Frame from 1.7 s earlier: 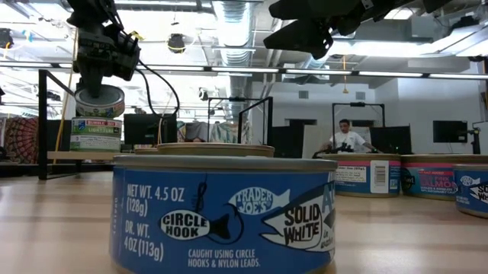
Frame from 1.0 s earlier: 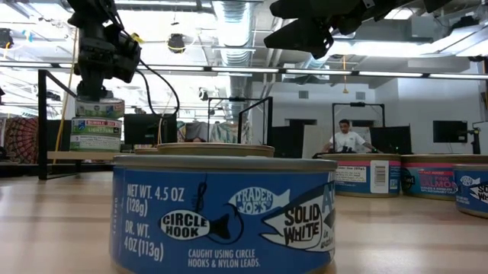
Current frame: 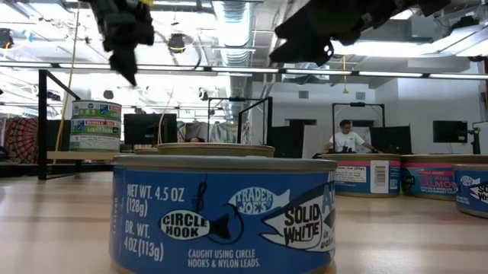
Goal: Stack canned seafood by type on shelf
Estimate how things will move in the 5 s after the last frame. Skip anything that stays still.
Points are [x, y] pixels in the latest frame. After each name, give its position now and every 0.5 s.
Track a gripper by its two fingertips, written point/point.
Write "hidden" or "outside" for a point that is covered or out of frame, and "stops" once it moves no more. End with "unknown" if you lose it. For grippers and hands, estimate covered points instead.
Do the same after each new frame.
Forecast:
robot's left gripper: [135, 84]/[136, 72] [171, 46]/[166, 34] [162, 60]/[150, 44] [177, 62]/[171, 41] [167, 60]/[158, 36] [164, 62]/[152, 35] [161, 58]/[144, 30] [166, 39]/[145, 10] [159, 43]/[137, 11] [152, 50]/[128, 20] [152, 50]/[128, 20]
robot's right gripper: [276, 35]/[270, 58] [304, 56]/[295, 75] [337, 92]/[330, 105] [372, 146]/[377, 146] [385, 154]/[388, 154] [393, 167]/[396, 164] [394, 164]/[396, 161] [363, 142]/[368, 139] [375, 144]/[378, 144] [377, 153]/[380, 154] [381, 164]/[384, 164]

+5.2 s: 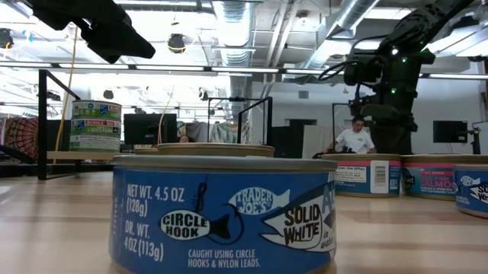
robot's left gripper: [152, 50]/[128, 20] [152, 50]/[128, 20] [152, 51]/[127, 21] [152, 51]/[128, 21] [188, 42]/[179, 15] [183, 51]/[171, 29] [178, 58]/[164, 37] [175, 58]/[159, 36] [174, 57]/[156, 34] [173, 57]/[154, 33] [172, 57]/[153, 32]
robot's right gripper: [382, 164]/[386, 164] [392, 165]/[392, 165] [389, 163]/[389, 163] [372, 156]/[372, 156] [358, 139]/[358, 140] [376, 132]/[362, 138] [382, 142]/[359, 141] [391, 155]/[363, 143] [394, 157]/[368, 144] [404, 145]/[379, 132] [396, 152]/[393, 144]

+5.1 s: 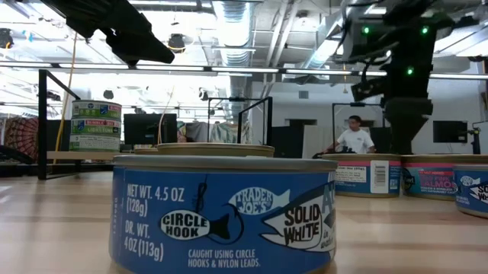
pink and blue salmon can: hidden hidden hidden [387, 162] [392, 158] [390, 157] [379, 160] [374, 159] stops
robot's left gripper: [172, 57]/[153, 32] [172, 57]/[153, 32] [170, 56]/[150, 30] [169, 56]/[148, 28] [167, 56]/[145, 26] [166, 55]/[144, 25] [161, 53]/[135, 18] [161, 53]/[134, 18] [171, 58]/[153, 29] [167, 57]/[141, 20] [161, 67]/[132, 35]
robot's right gripper: [399, 157]/[398, 149] [400, 162]/[401, 159] [405, 162]/[405, 162] [404, 162]/[404, 162] [400, 163]/[400, 162] [402, 176]/[402, 175] [398, 174]/[399, 174] [394, 150]/[394, 150] [383, 112]/[385, 115] [363, 136]/[374, 130] [374, 165]/[384, 158]

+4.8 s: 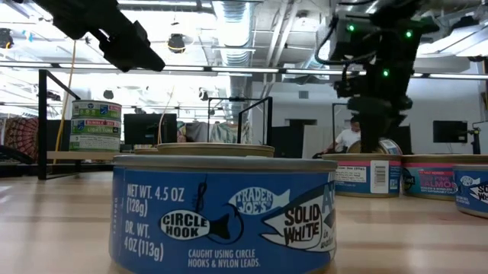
pink and blue salmon can: [374, 159] [373, 158] [322, 103] [261, 76] [223, 104] [213, 133] [215, 136] [214, 138] [212, 141] stops
robot's left gripper: [162, 65]/[134, 31] [166, 67]/[141, 41] [201, 31]/[186, 8] [190, 25]/[172, 4] [168, 23]/[161, 11] [160, 22]/[155, 9] [160, 30]/[154, 19] [157, 35]/[148, 20] [151, 88]/[134, 81] [171, 136]/[159, 149] [195, 151]/[181, 170]
robot's right gripper: [365, 156]/[377, 149] [376, 164]/[378, 158] [327, 111]/[326, 104] [263, 65]/[265, 57] [222, 116]/[225, 104] [216, 139]/[217, 126] [216, 150]/[217, 135] [225, 135]/[227, 121] [233, 121]/[237, 116] [268, 104]/[271, 105] [282, 95]/[285, 100]

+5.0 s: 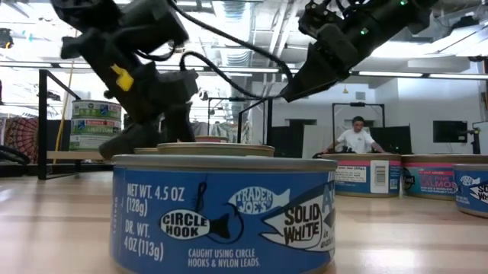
pink tuna can: hidden hidden hidden hidden hidden [128, 169] [114, 171] [114, 171] [111, 172] [99, 174] [89, 175]
robot's left gripper: [195, 151]/[181, 170] [178, 170]/[174, 174] [170, 167]/[170, 167] [172, 159]/[172, 159] [153, 148]/[153, 148] [96, 153]/[96, 153] [115, 146]/[92, 150] [106, 145]/[84, 154] [91, 164]/[83, 168] [60, 168]/[60, 168] [32, 162]/[32, 162]
robot's right gripper: [282, 95]/[285, 100] [282, 91]/[285, 97] [282, 90]/[286, 97] [283, 89]/[286, 96] [283, 89]/[286, 96] [283, 88]/[286, 96] [283, 79]/[287, 89] [287, 58]/[290, 71] [289, 49]/[292, 64] [293, 45]/[296, 61] [283, 70]/[288, 81]

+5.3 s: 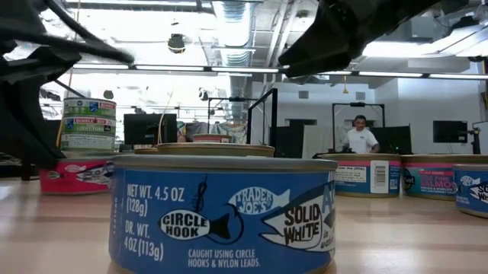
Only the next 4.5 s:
pink tuna can: [82, 175] [75, 175] [69, 173] [70, 174] [71, 176] [72, 177] [73, 177] [74, 177] [70, 167] [63, 150]
robot's left gripper: [45, 175]/[45, 175] [52, 151]/[52, 151] [41, 154]/[41, 154] [55, 145]/[55, 145] [60, 122]/[60, 122] [26, 127]/[26, 127] [47, 140]/outside [46, 165]/[22, 175] [83, 173]/[68, 184] [49, 189]/[49, 189]
robot's right gripper: [281, 64]/[286, 75] [273, 55]/[281, 71] [263, 72]/[272, 84] [243, 50]/[249, 66] [166, 57]/[178, 55] [122, 84]/[143, 72] [142, 89]/[159, 73] [196, 45]/[209, 43] [251, 33]/[261, 33] [252, 38]/[263, 37]

